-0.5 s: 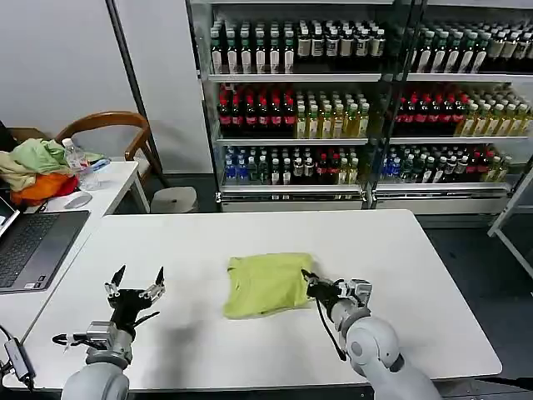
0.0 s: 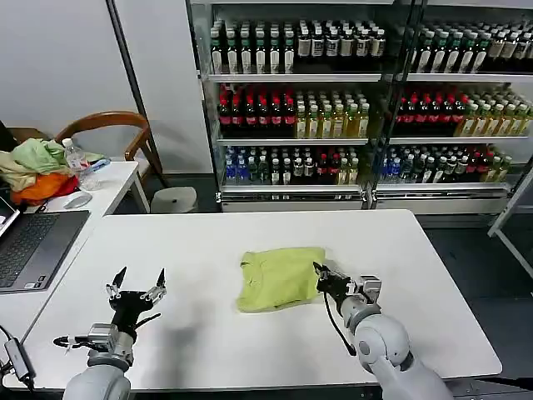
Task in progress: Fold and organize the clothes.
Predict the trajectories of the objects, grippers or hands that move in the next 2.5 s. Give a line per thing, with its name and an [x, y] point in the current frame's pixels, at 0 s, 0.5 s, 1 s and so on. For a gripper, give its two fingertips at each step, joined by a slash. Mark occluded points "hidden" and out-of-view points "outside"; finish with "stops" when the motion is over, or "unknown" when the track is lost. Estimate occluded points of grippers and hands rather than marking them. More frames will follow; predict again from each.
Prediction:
robot's left gripper: [130, 267]/[162, 268] [132, 266]/[164, 267] [131, 263]/[164, 264] [139, 246]/[171, 251] [149, 229]/[182, 238] [148, 226]/[181, 235]
robot's right gripper: [315, 265]/[315, 265] [311, 269]/[336, 267] [324, 259]/[350, 255] [348, 231]/[377, 225] [370, 222]/[400, 216] [374, 225]/[404, 218]

